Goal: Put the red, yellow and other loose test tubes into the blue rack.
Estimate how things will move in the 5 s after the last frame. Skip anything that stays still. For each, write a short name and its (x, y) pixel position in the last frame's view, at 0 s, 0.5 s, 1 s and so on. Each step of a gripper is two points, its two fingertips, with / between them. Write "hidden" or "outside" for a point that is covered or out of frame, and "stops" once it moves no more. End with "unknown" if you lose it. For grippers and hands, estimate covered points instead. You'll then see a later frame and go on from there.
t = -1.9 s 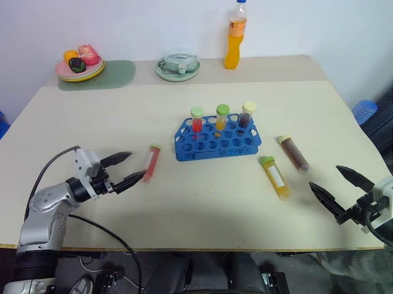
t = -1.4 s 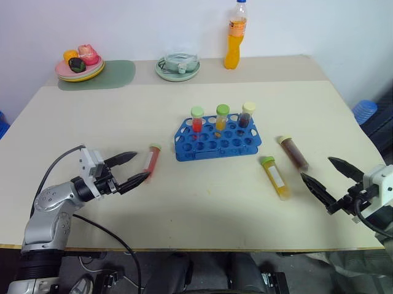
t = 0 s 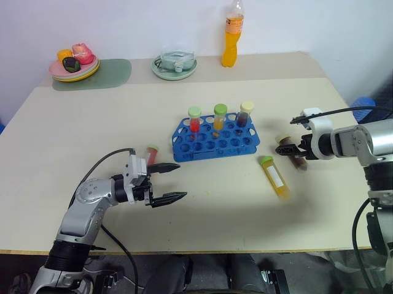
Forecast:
brown test tube with cream cap: (292, 153) (291, 150) (288, 140) (260, 118) (246, 122) (243, 122) (240, 125) (241, 130) (244, 133) stops
yellow test tube with green cap: (274, 177) (273, 176) (271, 176) (271, 176) (266, 175) (263, 175) hidden hidden (268, 175) stops
left gripper: (181, 166)/(187, 193) (180, 168)/(188, 195) (180, 164)/(189, 191) (181, 157)/(190, 182) (180, 148)/(193, 169) (182, 144)/(196, 165) (183, 145)/(197, 165) (186, 146)/(201, 166) (191, 148)/(204, 168) (192, 149)/(205, 170) (191, 151)/(204, 172)
right gripper: (275, 150)/(281, 148) (280, 150)/(286, 146) (277, 143)/(285, 135) (250, 115)/(265, 110) (238, 118)/(253, 115) (236, 118)/(250, 116) (233, 119)/(247, 118) (239, 134)/(258, 124) (253, 155)/(276, 139) (255, 164)/(271, 144) (255, 171)/(266, 157)

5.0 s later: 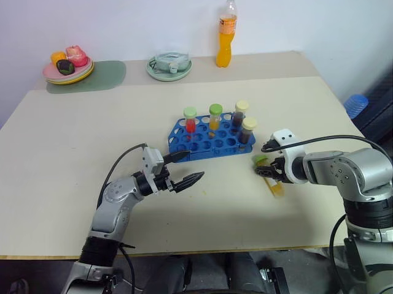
yellow test tube with green cap: (270, 176) (271, 178) (210, 128) (210, 127) (211, 125) (212, 126) (210, 129) (214, 135) (217, 136) (220, 137) (221, 137)
left gripper: (191, 151)/(204, 172) (189, 152)/(203, 172) (175, 148)/(190, 165) (171, 145)/(187, 163) (169, 145)/(185, 163) (168, 146)/(184, 163) (168, 145)/(184, 163) (165, 144)/(182, 162) (158, 137)/(177, 152) (154, 138)/(156, 146) (157, 146)/(157, 151)
right gripper: (255, 171)/(266, 157) (259, 175)/(266, 165) (198, 124)/(214, 114) (200, 121)/(214, 114) (201, 118)/(214, 113) (203, 120)/(217, 115) (202, 123)/(215, 119) (195, 133)/(222, 125) (203, 150)/(233, 131) (240, 171)/(256, 144) (237, 172)/(249, 142)

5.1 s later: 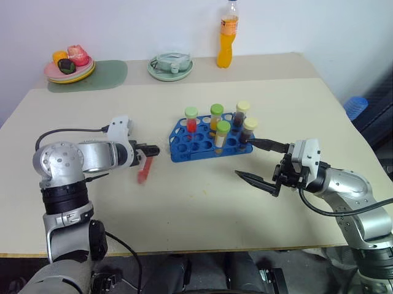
red test tube with light green cap: (146, 165) (145, 166) (141, 166) (141, 133) (169, 128) (186, 129) (197, 130) (198, 131) (200, 131) (199, 135) (197, 137)
left gripper: (158, 148)/(158, 153) (155, 153)/(155, 158) (146, 154)/(148, 159) (136, 126)/(150, 127) (165, 119)/(179, 124) (182, 120)/(195, 126) (193, 122)/(206, 127) (194, 122)/(208, 127) (196, 123)/(209, 127) (195, 128)/(209, 135) (191, 127)/(213, 142)
right gripper: (235, 171)/(246, 141) (231, 173)/(242, 143) (230, 174)/(241, 143) (227, 174)/(237, 144) (236, 175)/(249, 149) (244, 177)/(259, 152) (249, 179)/(265, 156) (249, 180)/(266, 157) (250, 182)/(266, 159) stops

